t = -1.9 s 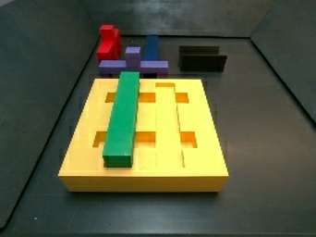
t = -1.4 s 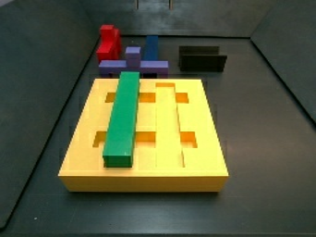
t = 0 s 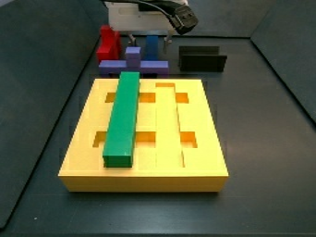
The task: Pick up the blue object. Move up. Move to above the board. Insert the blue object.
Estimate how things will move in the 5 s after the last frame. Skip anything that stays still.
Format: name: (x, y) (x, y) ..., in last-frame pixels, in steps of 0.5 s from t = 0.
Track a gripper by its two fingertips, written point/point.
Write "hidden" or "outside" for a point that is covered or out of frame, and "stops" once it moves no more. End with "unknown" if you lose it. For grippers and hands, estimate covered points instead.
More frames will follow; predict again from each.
robot gripper: (135, 53)/(165, 53) (135, 57)/(164, 57) (135, 57)/(164, 57) (136, 57)/(165, 57) (138, 55)/(168, 55) (140, 55)/(169, 55) (142, 55)/(170, 55) (144, 56)/(166, 56) stops

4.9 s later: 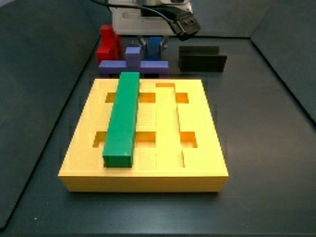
blue rectangular bar: (153, 56) (154, 54) (153, 27) (152, 11) hidden hidden hidden (177, 9) (182, 43) (181, 83) (177, 100)
robot gripper: (146, 57)/(161, 57) (146, 55)/(161, 55) (145, 26)/(162, 26) (144, 9)/(162, 9) outside outside outside (155, 4)/(195, 4) (161, 39)/(198, 40) (164, 82)/(197, 83) (162, 100)/(192, 101)

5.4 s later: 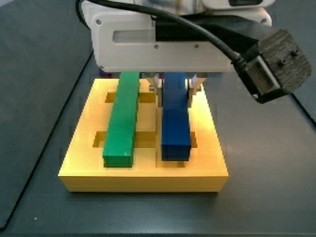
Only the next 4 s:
blue rectangular bar: (175, 107) (173, 110) (171, 111) (170, 112) (170, 113) (172, 113) (171, 113) (168, 116) (168, 118)
robot gripper: (160, 107)/(190, 107) (157, 110)/(187, 110) (156, 111)/(186, 111) (155, 112)/(184, 112) (155, 113)/(184, 112) (157, 113)/(186, 113) (156, 114)/(185, 113) (153, 115)/(182, 115) (154, 118)/(182, 118)

